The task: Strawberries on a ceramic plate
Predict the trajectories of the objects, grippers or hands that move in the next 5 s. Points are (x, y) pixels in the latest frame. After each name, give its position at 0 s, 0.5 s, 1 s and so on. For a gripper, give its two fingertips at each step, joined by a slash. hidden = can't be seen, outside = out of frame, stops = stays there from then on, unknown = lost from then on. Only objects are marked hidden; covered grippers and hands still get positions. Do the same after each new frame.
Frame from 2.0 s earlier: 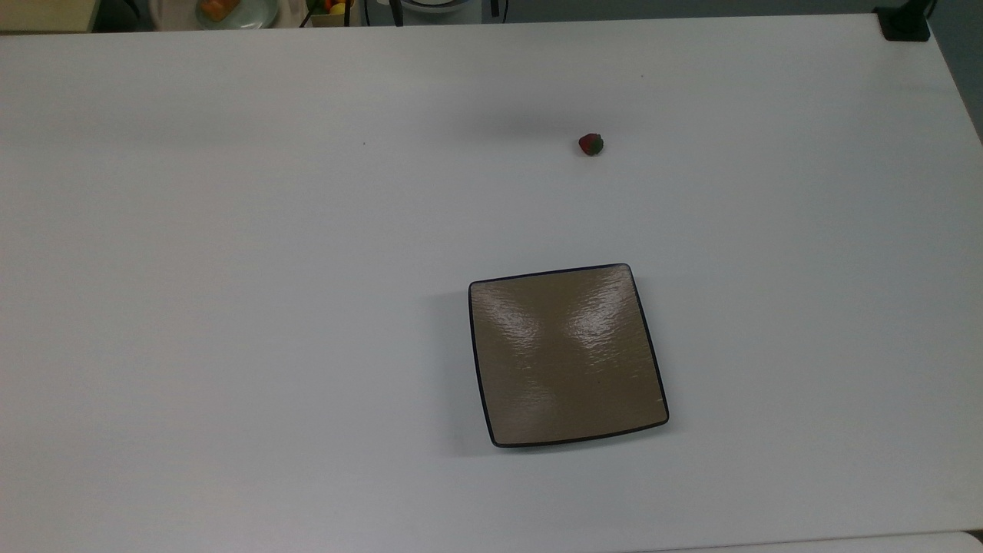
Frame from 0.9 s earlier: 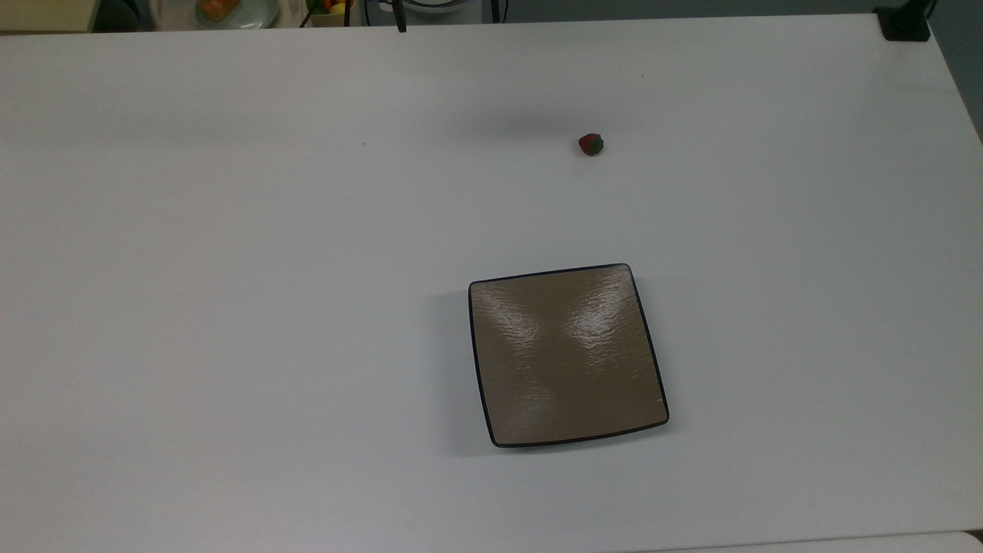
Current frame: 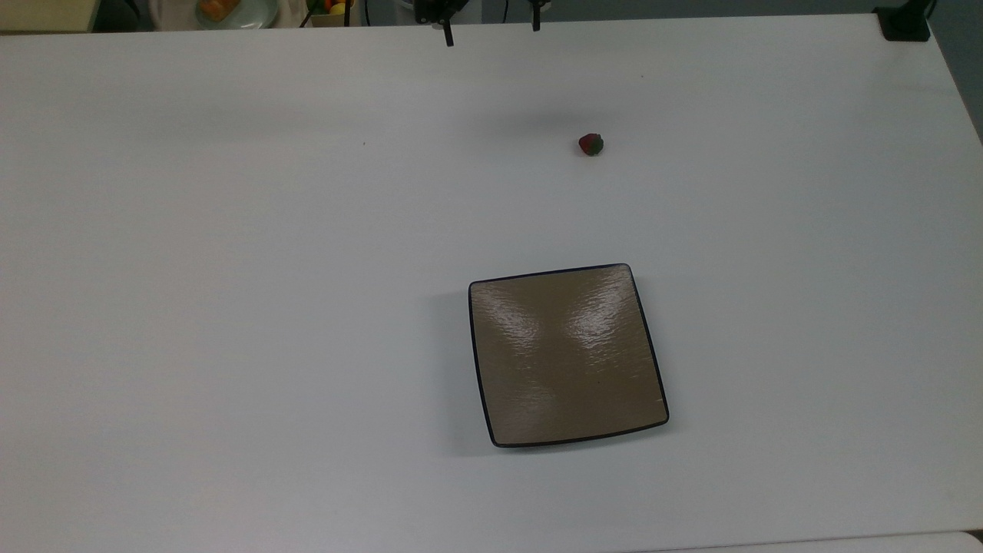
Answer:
red strawberry: (591, 144) (591, 144) (591, 144) (591, 144) (591, 144) (591, 144) (591, 144) (591, 144) (590, 144) (579, 123) (544, 98)
black two-finger gripper: (450, 45)/(536, 29) (463, 41)/(544, 26) (477, 41)/(549, 23) (497, 55)/(565, 34) (516, 82)/(581, 59) (541, 117)/(602, 92) (557, 151)/(618, 127) (567, 156)/(616, 137) (578, 154)/(604, 144) (566, 132)/(592, 124) (529, 108)/(559, 102)

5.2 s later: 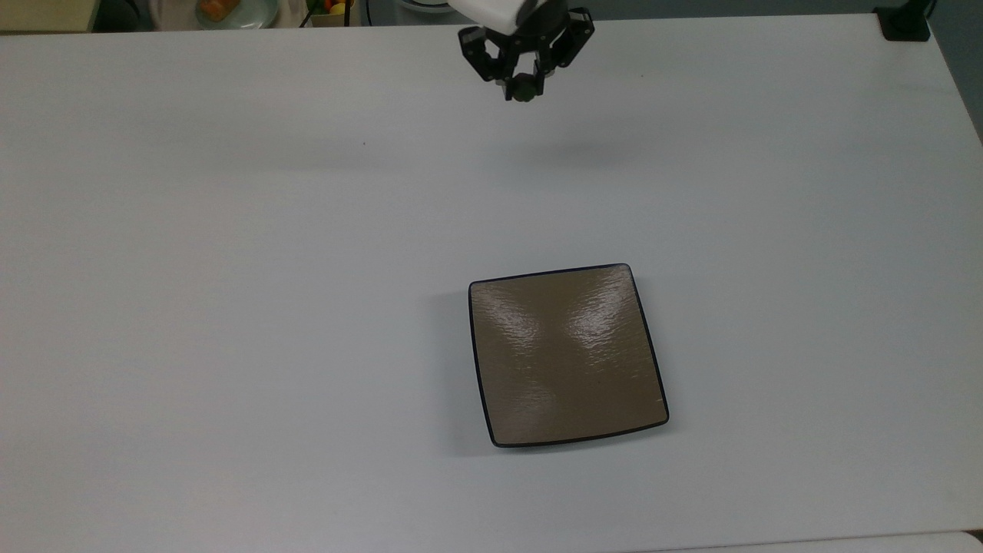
red strawberry: (524, 88) (518, 105) (526, 149) (549, 242) (570, 313) (580, 343) (573, 342) (565, 335) stops
black two-finger gripper: (508, 98)/(539, 94) (502, 117)/(535, 113) (511, 162)/(544, 157) (534, 255)/(567, 249) (555, 325)/(587, 319) (563, 356)/(601, 348) (550, 355)/(615, 343) (539, 304)/(628, 289) (477, 172)/(569, 160) (433, 83)/(528, 77) outside

